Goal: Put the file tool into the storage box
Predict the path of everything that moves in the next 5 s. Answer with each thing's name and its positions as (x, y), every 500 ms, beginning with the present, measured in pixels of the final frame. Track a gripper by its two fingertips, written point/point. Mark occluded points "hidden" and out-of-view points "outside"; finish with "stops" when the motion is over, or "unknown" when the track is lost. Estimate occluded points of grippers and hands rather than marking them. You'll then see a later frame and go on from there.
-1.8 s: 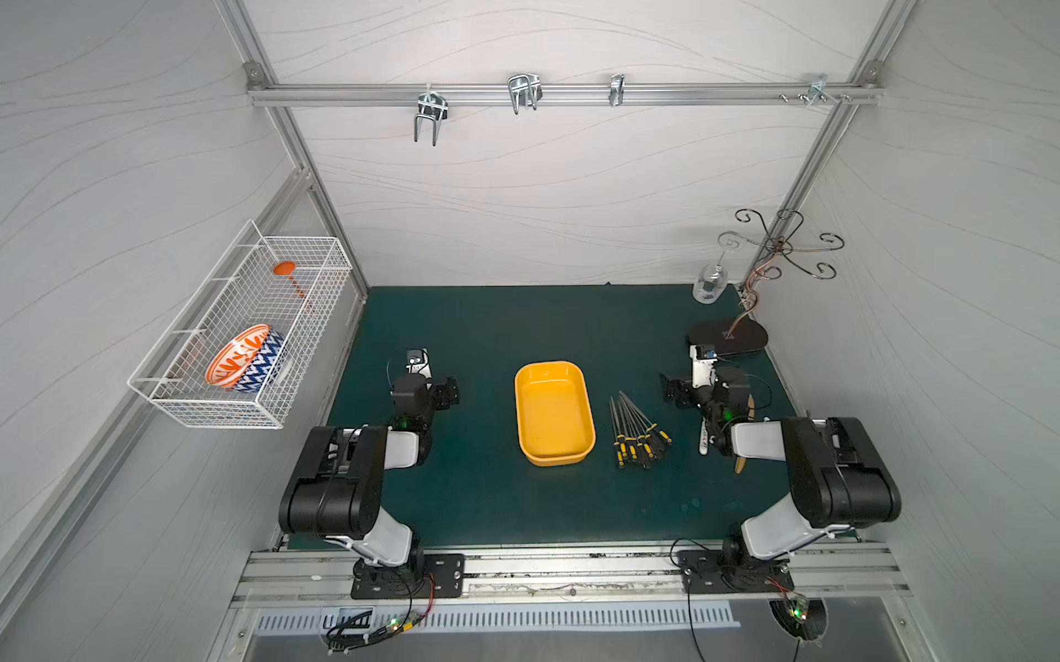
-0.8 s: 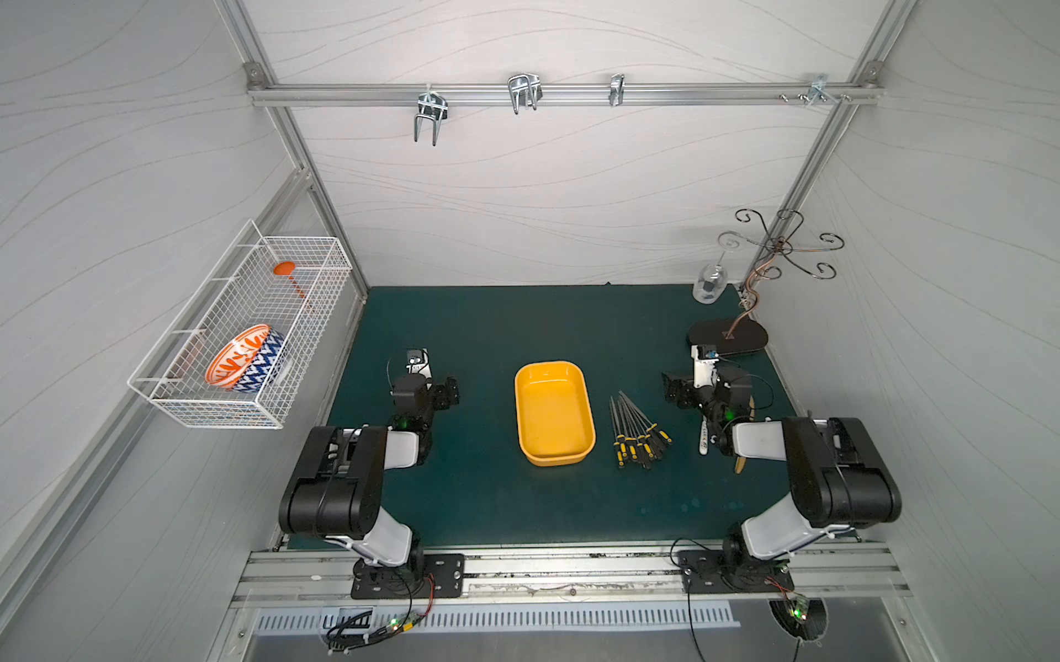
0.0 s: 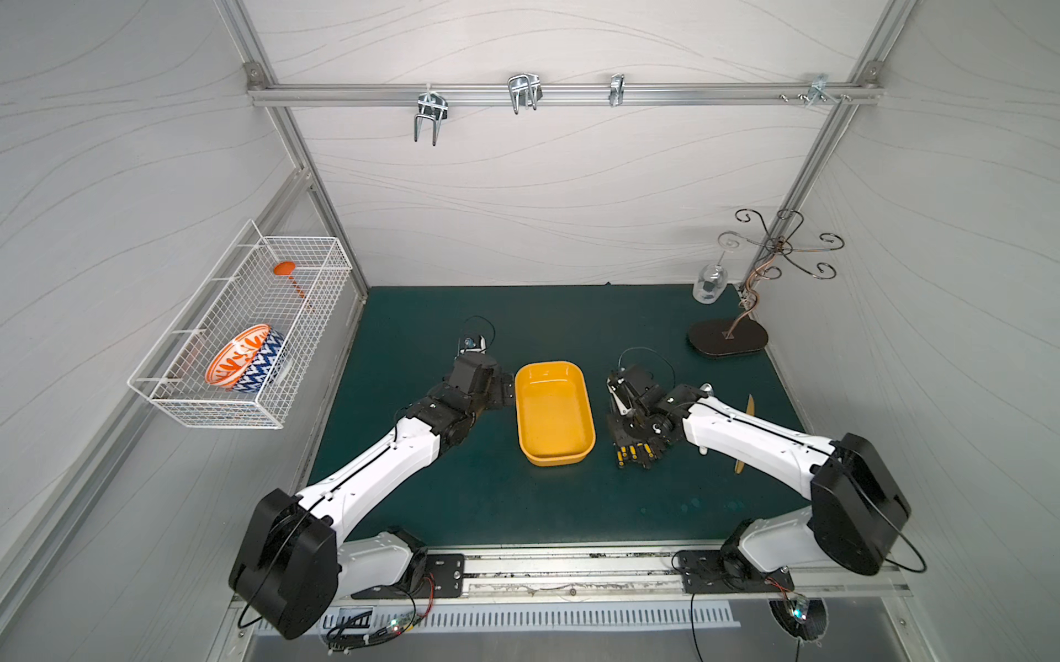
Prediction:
file with black and yellow handle: (616, 432) (613, 432) (613, 432) (613, 432) (613, 432) (616, 430) (618, 429) (619, 428) (620, 426) (617, 410) (602, 392)
left gripper: (510, 381)/(510, 402) (508, 382)/(508, 404) (505, 383)/(506, 405) (502, 387)/(504, 408) (502, 389)/(504, 411) (501, 390)/(502, 413) (496, 392)/(499, 414) (492, 393)/(495, 415) (491, 395)/(494, 416) (496, 393)/(500, 416) (514, 387)/(515, 412)
right gripper: (616, 444)/(611, 424) (614, 453)/(611, 437) (617, 452)/(614, 437) (613, 449)/(610, 434) (611, 448)/(610, 434) (618, 452)/(615, 439) (621, 455)/(618, 442) (621, 454)/(618, 442) (621, 453)/(619, 443) (617, 435)/(615, 428) (603, 417)/(601, 410)

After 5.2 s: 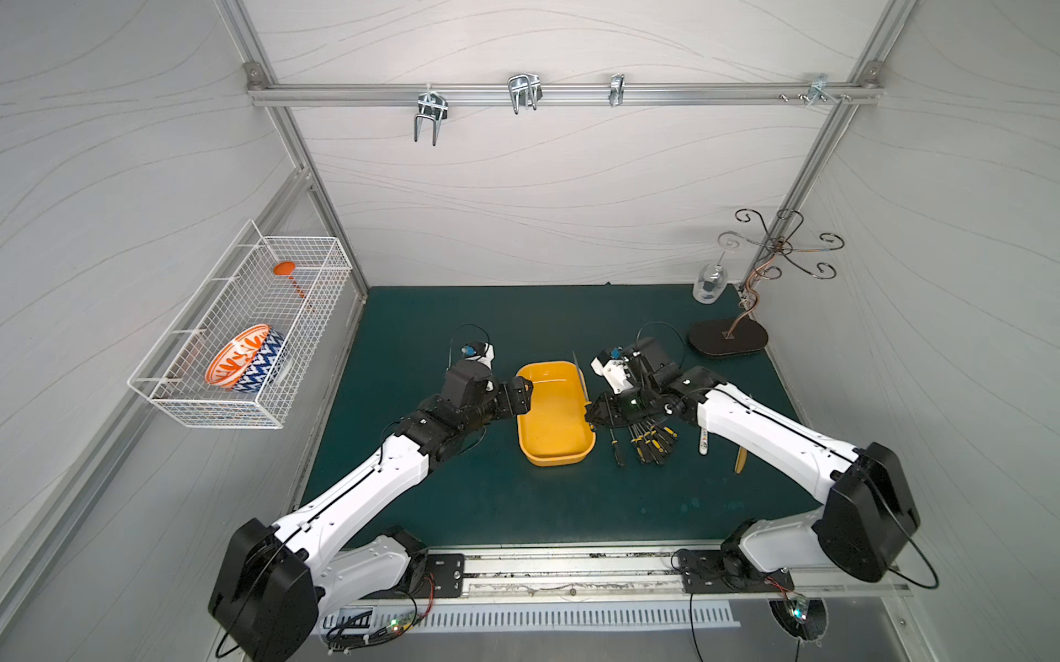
file with black and yellow handle: (585, 391) (575, 391) (572, 390) (567, 392) (563, 408) (568, 420) stops
file with black and yellow handle: (611, 434) (611, 434) (611, 434) (611, 434) (611, 434) (612, 434) (611, 425) (607, 406) (593, 400) (574, 399) (564, 413)
left gripper: (532, 382)/(530, 409) (554, 374)/(549, 399) (571, 374)/(563, 394) (572, 380)/(566, 390) (565, 391)/(562, 399) (565, 396)/(562, 409) (569, 390)/(565, 409) (575, 384)/(570, 405) (576, 382)/(571, 400) (576, 382)/(571, 394) (570, 397)/(566, 404)
right gripper: (588, 419)/(586, 412) (579, 417)/(578, 411) (576, 417)/(575, 410) (578, 419)/(577, 408) (600, 434)/(597, 419) (619, 452)/(616, 438) (615, 445)/(613, 437) (609, 429)/(608, 423) (598, 427)/(597, 418) (586, 428)/(584, 416) (608, 431)/(604, 413)

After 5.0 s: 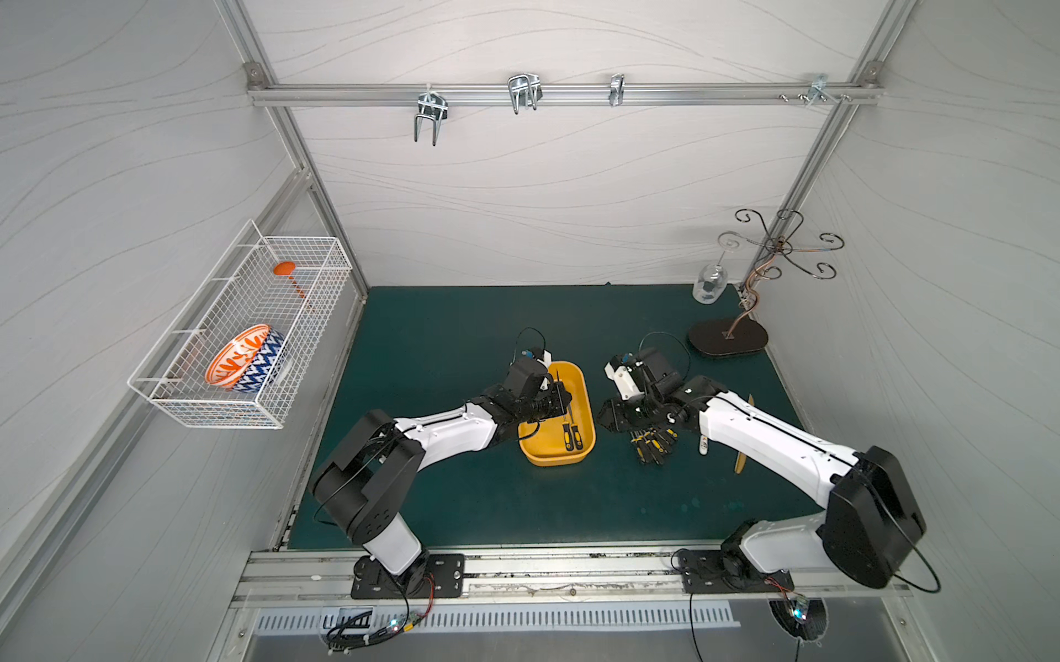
file with black and yellow handle: (633, 430) (633, 430) (633, 430) (630, 429) (609, 412) (589, 402) (572, 402) (561, 422) stops
right gripper: (606, 430)/(603, 412) (631, 439)/(626, 420) (636, 450)/(631, 435) (635, 451)/(631, 442) (613, 431)/(611, 424) (591, 422)/(589, 415) (583, 423)/(581, 414) (604, 430)/(601, 411) (620, 437)/(616, 420) (628, 443)/(623, 429) (632, 447)/(627, 434)

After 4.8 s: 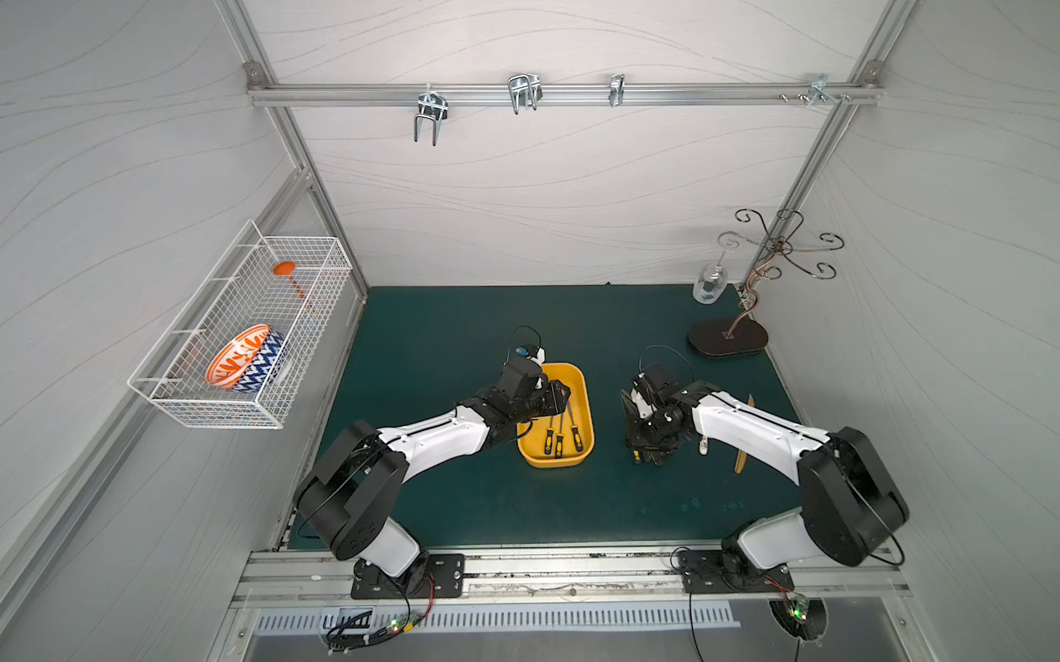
file with black and yellow handle: (631, 430) (631, 430) (631, 430) (631, 430) (631, 430) (631, 430) (631, 429) (624, 421) (598, 394) (581, 393) (571, 403)
right gripper: (631, 447)/(626, 434) (633, 448)/(628, 436) (634, 449)/(629, 438) (637, 449)/(632, 439) (643, 450)/(638, 440) (635, 453)/(630, 442) (629, 455)/(625, 444) (625, 448)/(622, 440) (605, 427)/(603, 420) (583, 431)/(582, 424) (592, 433)/(591, 422)

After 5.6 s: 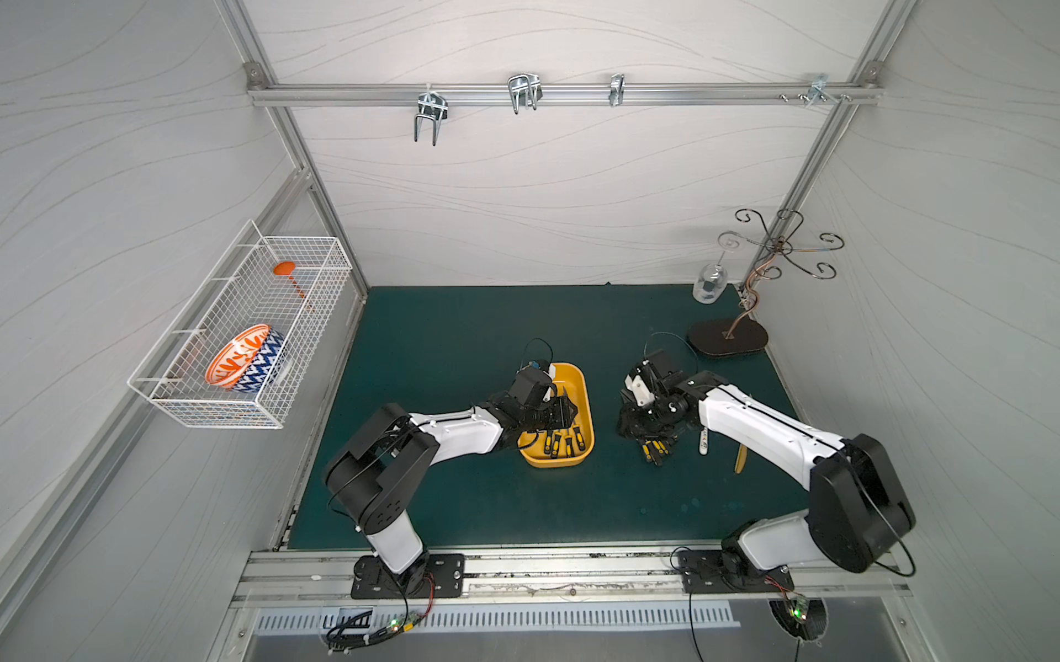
file with black and yellow handle: (638, 425) (638, 425) (629, 420) (600, 397) (569, 395) (557, 408) (540, 425) stops
left gripper: (575, 407)/(570, 417) (575, 400)/(570, 419) (573, 397)/(568, 418) (579, 391)/(572, 414) (572, 391)/(567, 412) (562, 405)/(559, 411) (548, 415)/(545, 424) (552, 405)/(547, 427) (552, 405)/(547, 427) (553, 405)/(548, 426) (560, 401)/(556, 423)
right gripper: (621, 435)/(619, 417) (634, 448)/(631, 435) (629, 447)/(628, 439) (602, 428)/(601, 421) (578, 427)/(576, 420) (572, 432)/(570, 420) (583, 434)/(578, 421) (628, 445)/(624, 427) (637, 453)/(633, 438) (642, 460)/(638, 449) (633, 453)/(631, 446)

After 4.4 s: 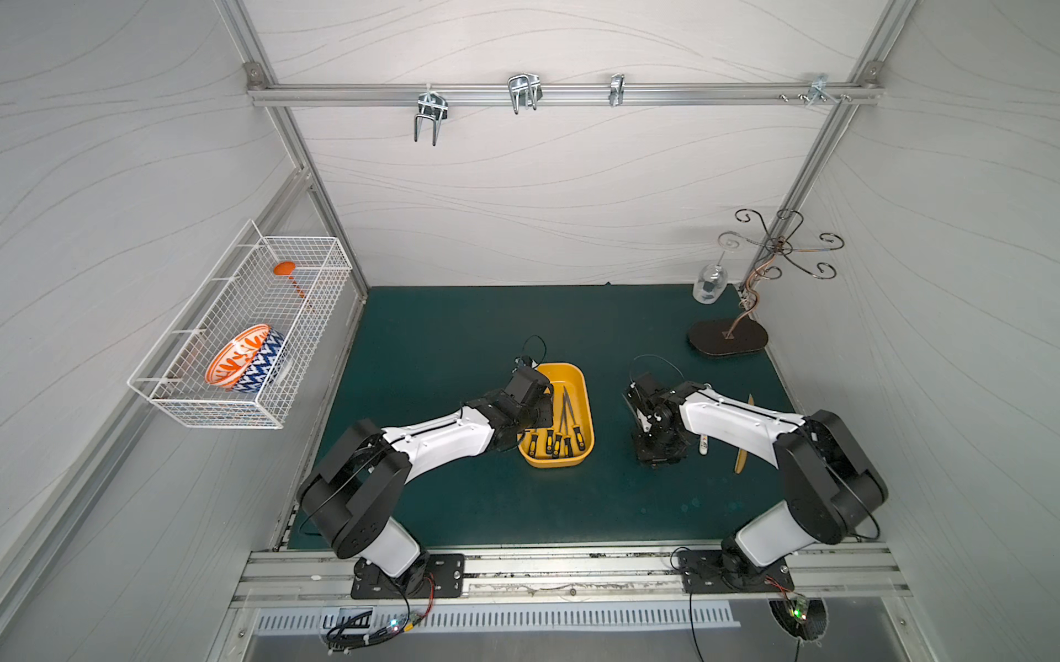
file with black and yellow handle: (641, 432) (639, 429) (600, 404) (580, 407) (574, 408) (570, 404) (567, 400) stops
left gripper: (552, 405)/(547, 427) (556, 402)/(553, 424) (573, 396)/(568, 419) (574, 394)/(568, 417) (560, 387)/(554, 412) (565, 388)/(559, 411) (571, 390)/(566, 412) (570, 390)/(565, 411) stops
right gripper: (643, 460)/(638, 449) (639, 458)/(638, 450) (606, 434)/(605, 427) (585, 438)/(584, 431) (580, 440)/(578, 433) (578, 437)/(576, 430) (575, 432)/(573, 425) stops

